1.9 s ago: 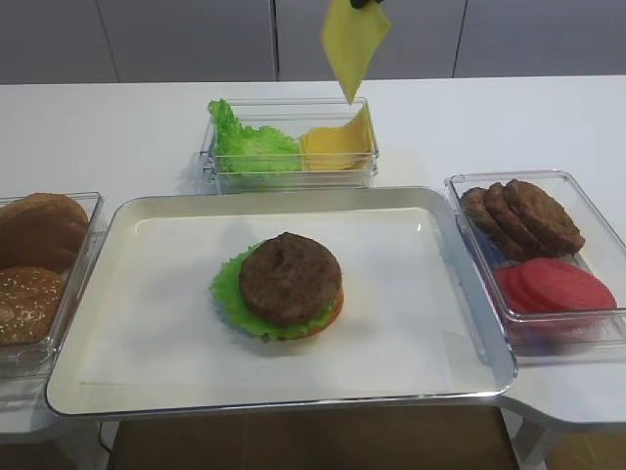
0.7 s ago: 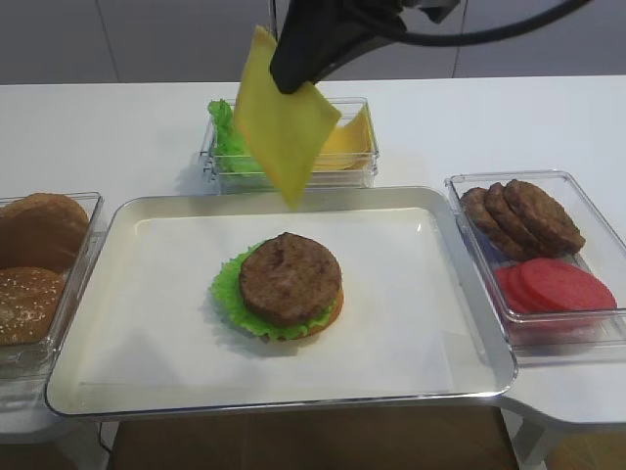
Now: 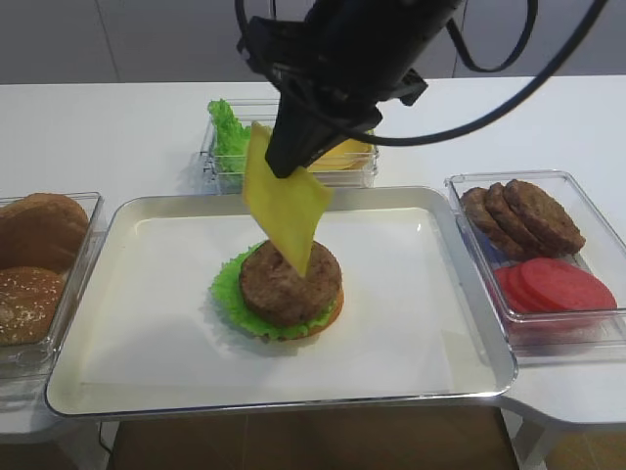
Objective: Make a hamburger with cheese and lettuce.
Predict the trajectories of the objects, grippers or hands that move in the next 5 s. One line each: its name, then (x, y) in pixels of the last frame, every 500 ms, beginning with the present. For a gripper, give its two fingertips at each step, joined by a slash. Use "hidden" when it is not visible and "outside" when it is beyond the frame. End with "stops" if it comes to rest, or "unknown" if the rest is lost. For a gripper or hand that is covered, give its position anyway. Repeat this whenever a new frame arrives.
yellow cheese slice: (285, 198) (263, 239) (265, 244) (266, 249) (267, 252) (266, 253) (265, 254) (268, 254) (274, 252) (278, 250) (280, 253)
robot's right gripper: (296, 154)/(300, 154) (279, 193)/(283, 193) (275, 207)/(279, 207) (275, 207)/(279, 207) (281, 214)/(285, 214) (281, 219)/(285, 219) (279, 212)/(283, 212) (282, 213)/(286, 213) (291, 209)/(295, 209) (297, 206)/(301, 206) (299, 210)/(302, 210)

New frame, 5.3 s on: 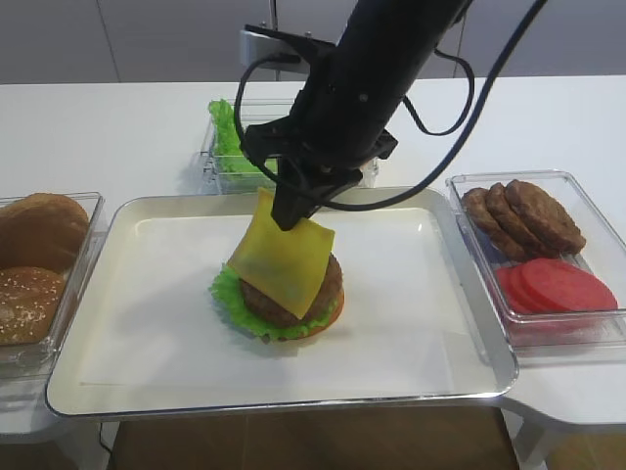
yellow cheese slice: (282, 255) (287, 260) (291, 264) stops
robot's right gripper: (300, 209)/(306, 208) (288, 208)/(320, 202) (305, 207)/(347, 195) (352, 163)/(397, 146) (390, 119)/(435, 101) outside outside outside stops

